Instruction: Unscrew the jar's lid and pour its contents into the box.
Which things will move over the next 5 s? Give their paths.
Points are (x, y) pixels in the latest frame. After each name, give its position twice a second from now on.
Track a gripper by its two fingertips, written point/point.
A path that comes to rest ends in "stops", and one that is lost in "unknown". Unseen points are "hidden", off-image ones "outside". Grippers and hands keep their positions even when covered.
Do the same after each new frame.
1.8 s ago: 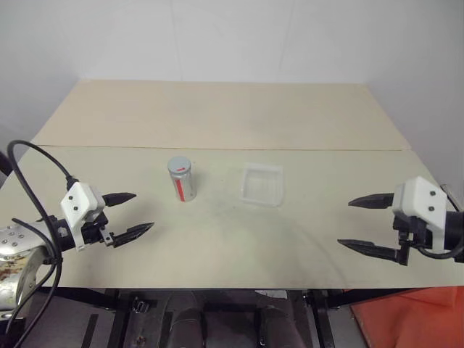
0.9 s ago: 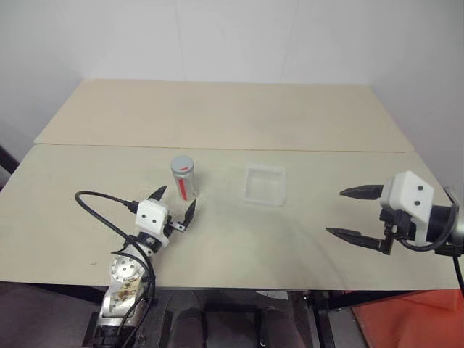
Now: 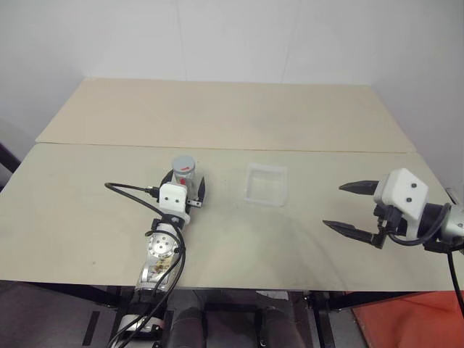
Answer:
silver jar with red stripe: (186, 181) (186, 181) (203, 180) (223, 186) (232, 193) (233, 194) (233, 194) (243, 205) (245, 207) (247, 201) (246, 188)
gray lid with red mark: (183, 165) (184, 165) (201, 163) (222, 170) (232, 177) (233, 178) (233, 178) (246, 190) (249, 193) (249, 187) (248, 172)
left gripper: (175, 167)/(203, 176) (176, 169)/(197, 173) (194, 170)/(215, 175) (216, 175)/(236, 186) (225, 181)/(244, 196) (225, 183)/(245, 198) (226, 183)/(246, 198) (240, 192)/(258, 210) (242, 194)/(261, 212) (242, 188)/(262, 205) (239, 177)/(258, 193)
right gripper: (339, 188)/(322, 221) (341, 187)/(323, 220) (300, 165)/(278, 194) (254, 159)/(232, 188) (236, 159)/(214, 186) (234, 159)/(212, 183) (231, 162)/(215, 183) (233, 177)/(236, 205) (232, 183)/(244, 212) (254, 153)/(257, 192) (254, 142)/(229, 170)

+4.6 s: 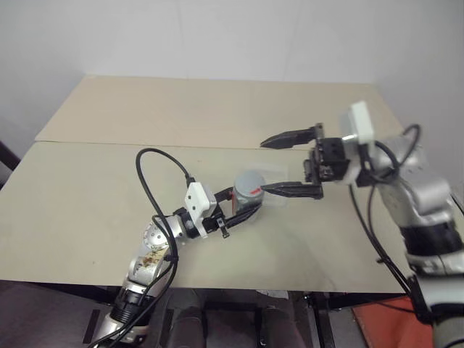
silver jar with red stripe: (247, 199) (246, 185) (246, 184) (246, 184) (246, 187) (259, 205) (257, 205) (262, 202) (255, 191) (254, 190) (252, 188)
gray lid with red mark: (249, 185) (247, 169) (247, 167) (248, 166) (249, 171) (262, 194) (260, 191) (267, 189) (258, 176) (257, 174) (253, 174)
left gripper: (242, 186)/(262, 203) (238, 175)/(257, 191) (238, 173)/(257, 189) (238, 173)/(257, 189) (239, 178)/(259, 193) (254, 194)/(274, 214) (252, 193)/(273, 212) (258, 189)/(278, 210) (248, 178)/(267, 196) (246, 177)/(266, 194) (245, 176)/(264, 193)
right gripper: (260, 145)/(260, 187) (253, 141)/(222, 166) (254, 144)/(223, 167) (253, 149)/(225, 168) (250, 154)/(230, 173) (252, 178)/(250, 206) (245, 180)/(257, 207) (262, 172)/(276, 210) (265, 148)/(247, 179) (259, 151)/(233, 177) (261, 154)/(236, 180)

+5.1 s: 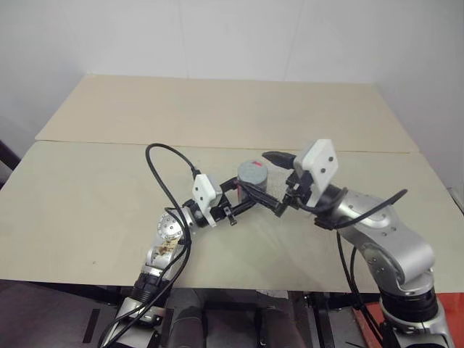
gray lid with red mark: (252, 173) (250, 172) (248, 173) (251, 175) (249, 177) (248, 177) (249, 178) (251, 180) (257, 181) (292, 197) (327, 212)
right gripper: (262, 154)/(238, 181) (264, 151)/(241, 181) (266, 147)/(244, 181) (246, 149)/(224, 177) (259, 157)/(237, 186) (267, 166)/(248, 198) (258, 163)/(238, 195) (253, 161)/(232, 188) (257, 167)/(239, 190) (292, 185)/(275, 203) (328, 202)/(310, 217)

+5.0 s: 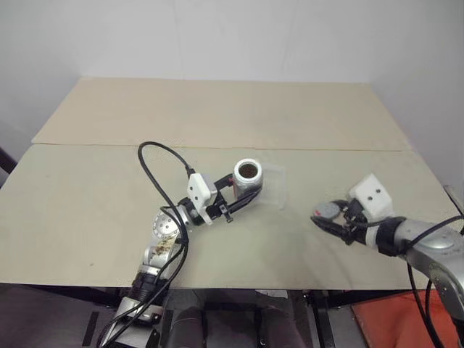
silver jar with red stripe: (247, 183) (242, 183) (240, 161) (254, 134) (265, 138) (259, 129) (218, 128) (262, 127) (266, 133) (245, 134) (233, 141)
gray lid with red mark: (327, 212) (335, 237) (339, 241) (344, 244) (344, 244) (343, 242) (339, 240) (347, 243) (344, 241) stops
brown pill: hidden hidden hidden hidden hidden hidden hidden hidden (272, 173) (272, 192) (272, 197)
left gripper: (241, 173)/(262, 187) (236, 171)/(256, 186) (233, 151)/(252, 164) (258, 133)/(262, 124) (273, 138)/(279, 136) (261, 128)/(264, 117) (212, 125)/(230, 130) (270, 125)/(275, 118) (274, 133)/(280, 129) (240, 131)/(254, 136) (223, 136)/(242, 144)
right gripper: (328, 202)/(310, 217) (336, 224)/(320, 238) (340, 194)/(314, 212) (332, 186)/(306, 207) (334, 192)/(307, 212) (334, 192)/(307, 211) (328, 189)/(302, 208) (329, 195)/(302, 213) (334, 199)/(306, 216) (334, 197)/(307, 215) (332, 194)/(304, 212)

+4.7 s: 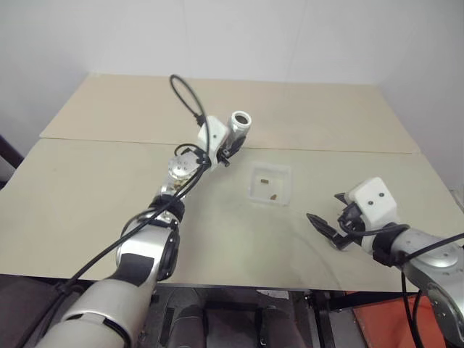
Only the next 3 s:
silver jar with red stripe: (236, 133) (230, 147) (224, 162) (220, 167) stops
left gripper: (228, 128)/(246, 135) (219, 142)/(240, 150) (210, 156)/(234, 164) (192, 173)/(216, 188) (166, 194)/(185, 220) (155, 203)/(169, 236) (152, 201)/(165, 236)
right gripper: (334, 195)/(306, 213) (331, 193)/(303, 212) (327, 191)/(301, 210) (327, 193)/(303, 214) (334, 201)/(316, 228) (340, 202)/(327, 235) (339, 196)/(326, 229)

